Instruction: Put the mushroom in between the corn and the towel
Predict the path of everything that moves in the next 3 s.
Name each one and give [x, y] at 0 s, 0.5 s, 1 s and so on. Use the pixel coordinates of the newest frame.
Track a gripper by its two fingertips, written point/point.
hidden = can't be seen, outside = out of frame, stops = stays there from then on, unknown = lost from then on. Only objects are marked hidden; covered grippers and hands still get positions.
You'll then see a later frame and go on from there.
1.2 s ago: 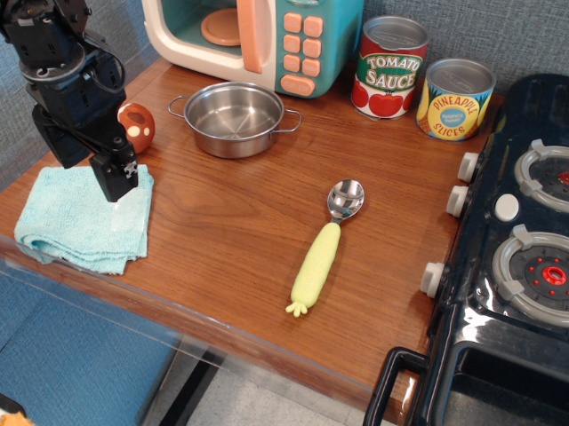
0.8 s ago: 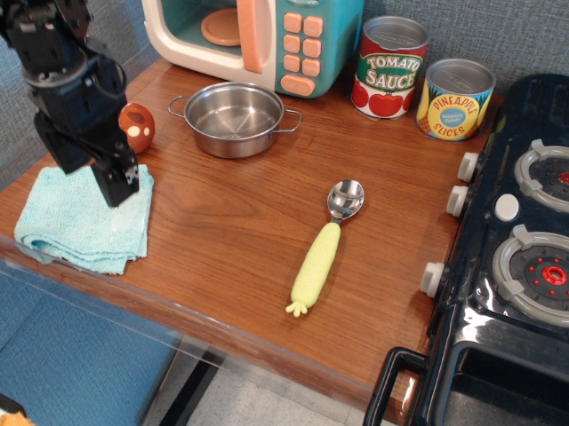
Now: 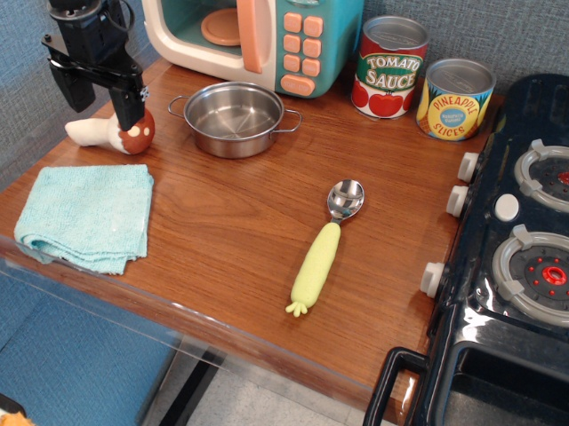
toy mushroom with brown cap: [114, 131] [116, 135] [114, 124] [157, 157] [206, 215] [213, 251] [213, 251]
black robot gripper: [80, 109]/[128, 127] [96, 137]/[140, 154] [96, 127]/[126, 139] [134, 162]/[161, 177] [177, 216]/[208, 242] [177, 236]/[218, 277] [163, 221]/[208, 266]

